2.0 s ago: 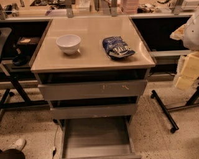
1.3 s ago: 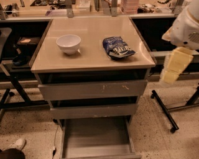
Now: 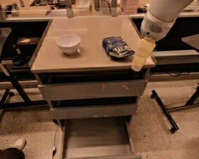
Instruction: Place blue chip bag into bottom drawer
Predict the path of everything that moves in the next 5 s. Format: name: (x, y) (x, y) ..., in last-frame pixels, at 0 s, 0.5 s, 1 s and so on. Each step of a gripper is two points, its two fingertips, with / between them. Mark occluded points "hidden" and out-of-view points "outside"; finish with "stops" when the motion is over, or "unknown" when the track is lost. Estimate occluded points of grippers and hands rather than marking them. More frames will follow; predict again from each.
robot gripper: (136, 70)/(142, 33) (124, 62)/(134, 31) (116, 57)/(128, 31) (112, 57)/(128, 34) (108, 56)/(128, 36) (105, 56)/(127, 39) (104, 57)/(127, 42) (107, 56)/(122, 45) (110, 56)/(120, 48) (112, 54)/(119, 49) (117, 52)/(122, 48)

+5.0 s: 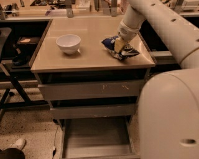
blue chip bag: (120, 48) (124, 58) (126, 61) (127, 67) (130, 80) (132, 93) (130, 96) (127, 104) (124, 112) (120, 119) (116, 124)
robot gripper: (117, 52)/(122, 48) (121, 62)/(126, 57) (122, 66)/(127, 60) (123, 72)/(128, 66) (126, 85)/(131, 79) (128, 98)/(133, 90) (127, 100)/(131, 93) (124, 108)/(128, 102) (121, 115)/(125, 110) (117, 122)/(121, 118) (113, 126)/(117, 123)

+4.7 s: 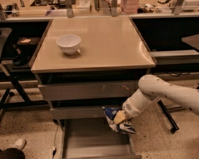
blue chip bag: (118, 121) (115, 126) (113, 131) (110, 134) (107, 136) (105, 136) (103, 136) (101, 136) (98, 135) (97, 134) (96, 133)
robot gripper: (115, 124)/(119, 120) (112, 128)/(116, 125) (109, 132)/(113, 130) (106, 135)/(110, 133) (104, 136)/(108, 135) (101, 137)/(105, 136) (99, 137)/(103, 136) (97, 136)/(102, 136) (95, 134)/(99, 134) (93, 133)/(97, 133) (93, 132)/(97, 133)

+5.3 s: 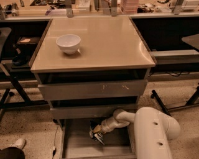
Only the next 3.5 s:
blue chip bag: (96, 133) (96, 135) (95, 140) stops
robot gripper: (93, 132)/(97, 133) (92, 132)/(97, 133) (90, 132)/(99, 136) (88, 129)/(104, 135) (90, 126)/(110, 134) (94, 124)/(115, 133) (99, 124)/(123, 134) (99, 126)/(124, 137)

